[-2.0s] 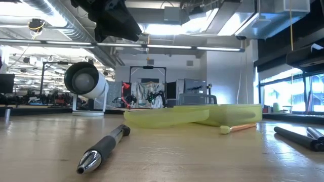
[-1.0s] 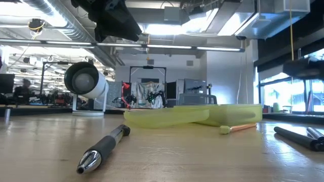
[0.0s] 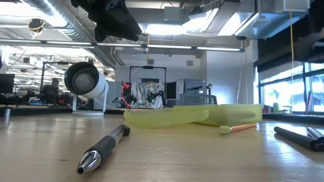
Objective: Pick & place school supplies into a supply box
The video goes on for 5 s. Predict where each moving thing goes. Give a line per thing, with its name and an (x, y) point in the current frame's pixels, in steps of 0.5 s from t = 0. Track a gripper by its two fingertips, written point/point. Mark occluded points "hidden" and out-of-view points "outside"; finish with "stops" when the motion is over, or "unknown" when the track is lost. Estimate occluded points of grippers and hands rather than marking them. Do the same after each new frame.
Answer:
yellow pen: hidden (240, 67) (218, 94) hidden hidden hidden hidden hidden hidden hidden hidden
black and grey marker: (317, 135) (317, 135) (317, 135) (317, 135) (317, 135) (317, 135) (317, 135) (313, 136) (310, 137) (319, 134) (271, 77)
black capped pen: (300, 139) (300, 139) (300, 139) (300, 139) (300, 139) (300, 139) (300, 139) (288, 138) (276, 138) (261, 136) (261, 136)
robot's right gripper: outside (226, 62)/(227, 63) (206, 91)/(207, 92) (208, 112)/(208, 112) (205, 100)/(207, 100) (255, 59)/(242, 65) (312, 88)/(286, 90) outside/(300, 135) (322, 144)/(311, 142) outside (278, 79)/(274, 80)

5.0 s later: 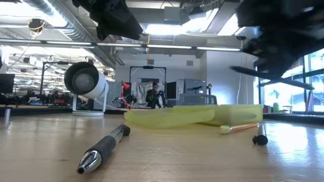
black capped pen: (261, 136) (261, 136) (261, 136) (261, 136) (261, 136) (261, 136) (261, 136) (261, 136) (264, 136) (255, 135) (230, 71)
orange pencil with eraser cap: (238, 128) (240, 128) (243, 128) stops
robot's right gripper: (278, 79)/(274, 80) (217, 89)/(218, 89) (217, 112)/(218, 112) (217, 113)/(219, 113) (220, 74)/(215, 78) (257, 65)/(234, 67) (267, 118)/(238, 114) (284, 135)/(250, 130) (269, 144)/(251, 141) (260, 137)/(250, 136) (213, 64)/(210, 66)

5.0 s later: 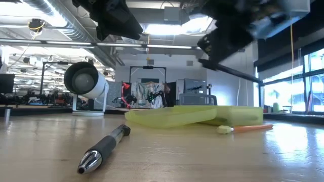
black capped pen: (230, 71) (218, 88) hidden hidden hidden hidden hidden hidden hidden hidden hidden
orange pencil with eraser cap: (245, 128) (245, 128) (245, 128) (245, 128) (245, 128) (245, 128) (245, 128) (245, 128) (246, 129) (244, 112) (228, 71)
robot's right gripper: (213, 64)/(210, 66) (194, 80)/(194, 81) (192, 107)/(193, 108) (193, 111)/(194, 111) (193, 104)/(195, 104) (212, 62)/(204, 66) (248, 92)/(231, 93) (235, 125)/(220, 122) (235, 144)/(227, 142) (240, 106)/(236, 107) (198, 51)/(197, 52)

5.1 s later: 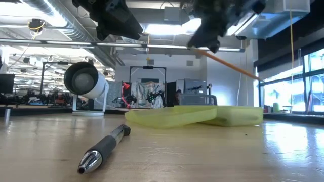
orange pencil with eraser cap: (225, 63) (217, 84) (212, 100) hidden hidden hidden hidden hidden hidden hidden hidden
robot's left gripper: (140, 38)/(141, 33) (140, 38)/(141, 33) (140, 38)/(142, 33) (140, 38)/(142, 33) (140, 38)/(142, 33) (140, 38)/(142, 33) (142, 36)/(145, 29) (143, 35)/(150, 21) (142, 50)/(156, 37) (127, 106)/(157, 101) (99, 127)/(129, 126)
robot's right gripper: (189, 47)/(189, 48) (179, 67)/(180, 68) (180, 96)/(182, 97) (182, 106)/(184, 107) (181, 104)/(185, 106) (181, 65)/(180, 70) (202, 42)/(195, 49) (244, 23)/(233, 31) (259, 17)/(249, 26) (258, 21)/(248, 30) (257, 20)/(247, 29)

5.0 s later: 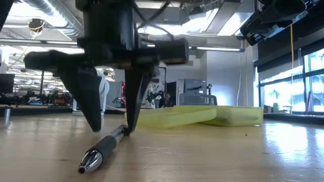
black and silver ballpoint pen: (104, 149) (104, 149) (105, 149) (100, 148) (84, 129) (138, 60) hidden hidden hidden hidden (217, 52)
robot's left gripper: (99, 127)/(129, 126) (101, 135)/(131, 136) (98, 137)/(128, 138) (101, 139)/(118, 139) (114, 131)/(121, 131) (162, 43)/(166, 41) outside outside outside outside outside
robot's right gripper: (257, 20)/(247, 29) (257, 21)/(247, 30) (255, 22)/(246, 31) (254, 23)/(245, 31) (254, 23)/(245, 31) (249, 15)/(241, 24) outside outside outside outside (212, 57)/(212, 60)

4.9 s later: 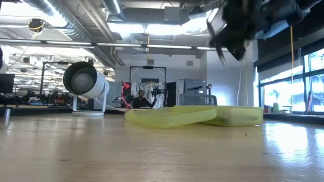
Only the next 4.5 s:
black and silver ballpoint pen: (216, 43) (223, 87) hidden hidden hidden hidden hidden hidden hidden hidden
robot's left gripper: outside (166, 7)/outside (165, 12)/(172, 3) (162, 15)/(169, 7) (161, 11)/outside (174, 12)/outside outside outside outside outside
robot's right gripper: (208, 41)/(208, 44) (217, 89)/(218, 91) (222, 111)/(224, 114) (219, 105)/(221, 108) (229, 44)/(224, 49) (313, 2)/(295, 13) outside/(316, 9) outside outside outside

